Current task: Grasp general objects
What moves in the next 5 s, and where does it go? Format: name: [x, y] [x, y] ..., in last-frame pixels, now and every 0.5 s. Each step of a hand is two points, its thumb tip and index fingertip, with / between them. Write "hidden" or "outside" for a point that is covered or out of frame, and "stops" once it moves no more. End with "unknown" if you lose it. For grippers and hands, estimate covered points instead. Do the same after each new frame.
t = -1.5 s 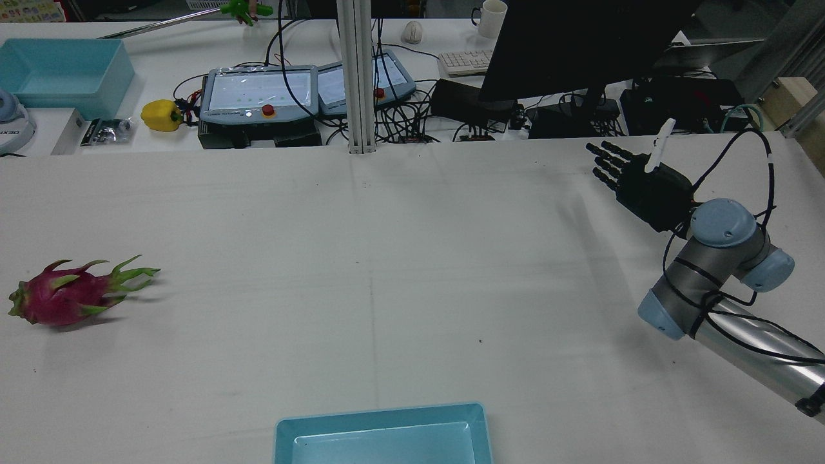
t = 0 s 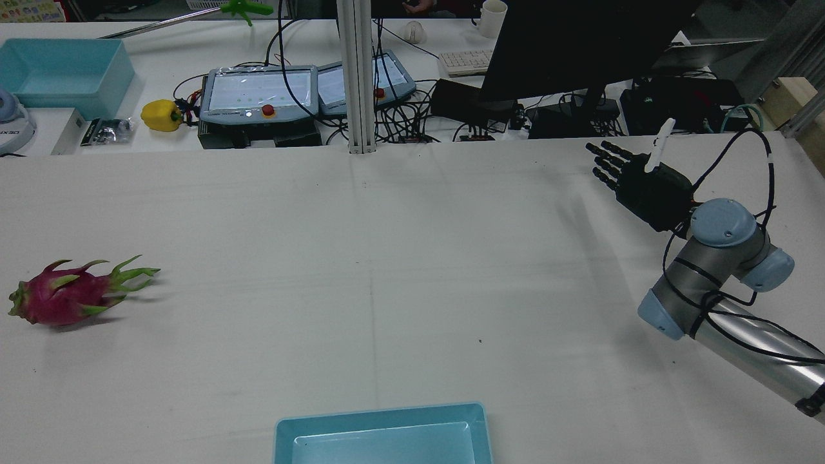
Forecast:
human hand: [415, 4]/[405, 8] [415, 4]/[405, 8] outside [422, 15]/[412, 19] [421, 23]/[413, 29] [420, 30]/[414, 37] [420, 30]/[414, 37] [425, 27]/[419, 35] [451, 19]/[445, 27] [469, 35]/[459, 39] [421, 31]/[413, 37]

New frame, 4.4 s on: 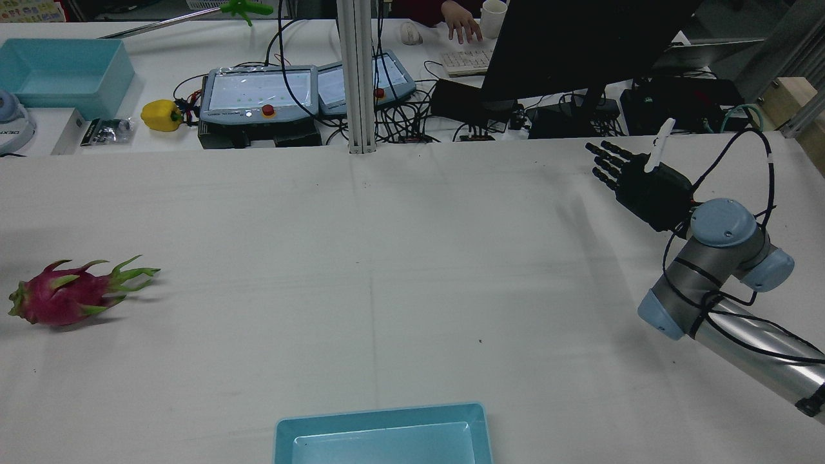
human hand: [480, 36]/[469, 40] [422, 31]/[413, 37] [421, 31]/[413, 37] [421, 31]/[414, 37] [421, 31]/[414, 37] [421, 31]/[414, 37] [418, 22]/[406, 30] outside outside outside outside

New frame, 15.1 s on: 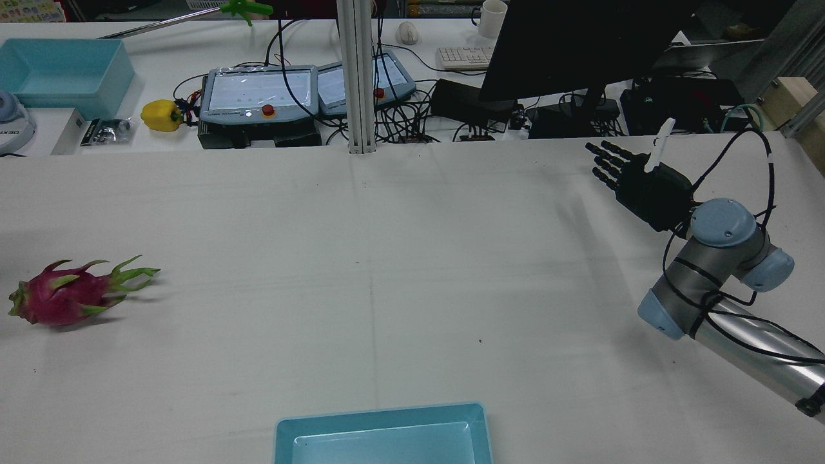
left robot hand: outside outside [0, 284]/[50, 217] [20, 289]/[85, 223] [12, 295]/[82, 228] [4, 302]/[79, 234] [0, 310]/[77, 242] [3, 320]/[81, 250] [10, 323]/[85, 253] [18, 324]/[91, 254] [30, 327]/[101, 257]

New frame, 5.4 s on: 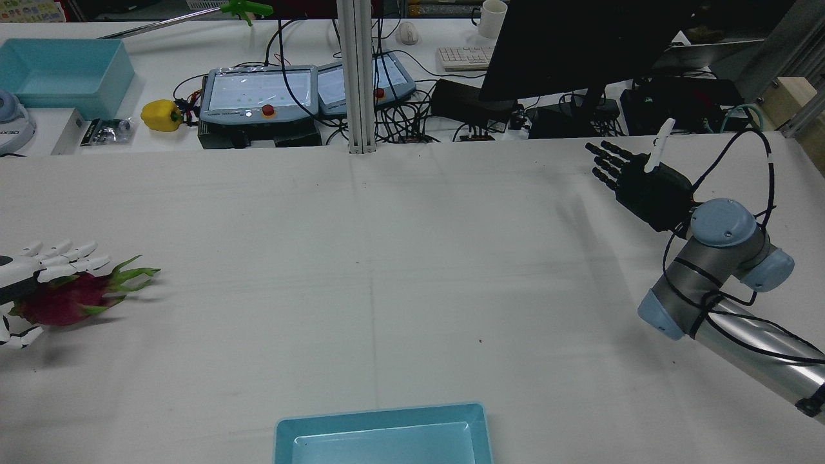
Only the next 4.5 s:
pink dragon fruit: [71, 294] [73, 294] [74, 294] [74, 294] [74, 294] [74, 294] [74, 293] [61, 287] [39, 268] [33, 259]
left robot hand: [40, 329]/[108, 259] [66, 325]/[126, 254] [68, 318]/[126, 247] [76, 315]/[132, 246] [74, 317]/[133, 246] [67, 322]/[132, 249] [62, 321]/[132, 247] [52, 320]/[101, 266] [24, 300]/[70, 242] [17, 292]/[62, 226]

